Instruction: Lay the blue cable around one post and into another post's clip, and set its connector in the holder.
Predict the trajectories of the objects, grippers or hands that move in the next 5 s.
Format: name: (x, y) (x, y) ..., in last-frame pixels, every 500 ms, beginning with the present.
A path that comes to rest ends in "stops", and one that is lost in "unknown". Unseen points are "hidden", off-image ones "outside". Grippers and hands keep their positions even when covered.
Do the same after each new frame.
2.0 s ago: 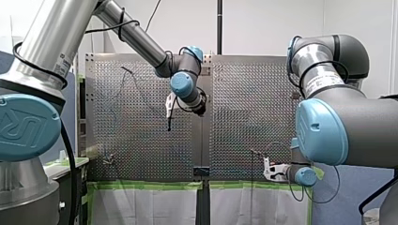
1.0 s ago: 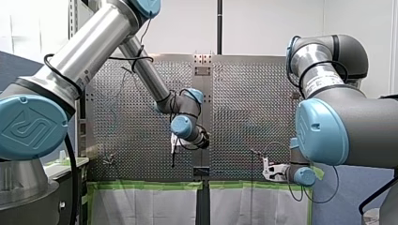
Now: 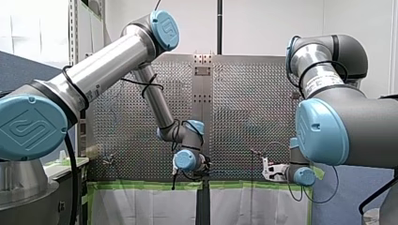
robot's left gripper: (207, 164) (210, 159) (203, 168) (207, 170) (208, 174) (207, 174) (208, 173) (208, 172) stops

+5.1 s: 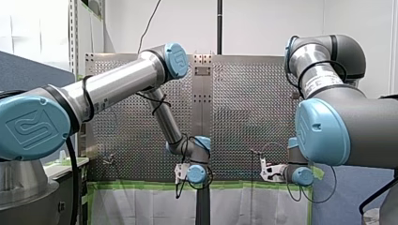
blue cable: (164, 131) (164, 131) (164, 131) (165, 131) (167, 131) (170, 130) (172, 129) (173, 129) stops
robot's left gripper: (205, 171) (205, 170) (206, 170) (209, 170) (218, 173) (223, 170) (227, 166) (230, 162) (232, 162) stops
robot's right gripper: (271, 169) (271, 169) (271, 169) (272, 169) (278, 169) (284, 168) (288, 165) (291, 163) (295, 162) stops

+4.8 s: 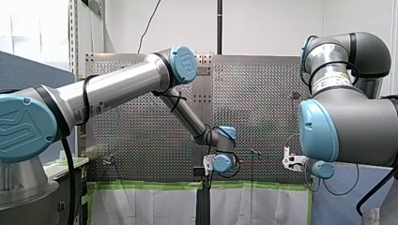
robot's left gripper: (234, 160) (233, 159) (232, 159) (232, 156) (231, 155) (231, 155) (232, 157) (240, 162) (246, 158) stops

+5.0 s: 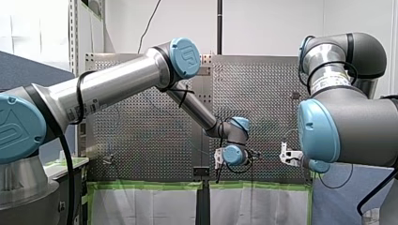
robot's left gripper: (247, 158) (247, 158) (247, 158) (247, 158) (243, 147) (242, 133) (240, 118) (234, 106) (219, 95) (202, 88) (188, 106)

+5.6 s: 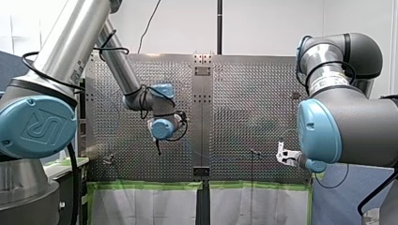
blue cable: (177, 127) (177, 127) (178, 127) (178, 127) (180, 125) (182, 123) (183, 122) (186, 119) stops
robot's left gripper: (183, 117) (178, 126) (171, 136) (167, 144) (171, 140) (171, 140) (171, 141) stops
robot's right gripper: (287, 155) (286, 155) (290, 155) (292, 148) (288, 138) (285, 126) (281, 117) (284, 103) (287, 90) (291, 91) (292, 97)

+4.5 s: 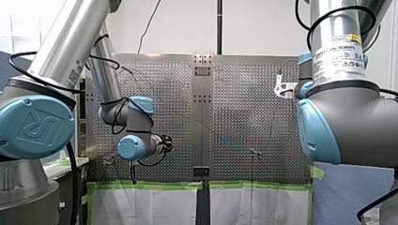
robot's right gripper: (291, 91) (292, 97) (296, 95) stops

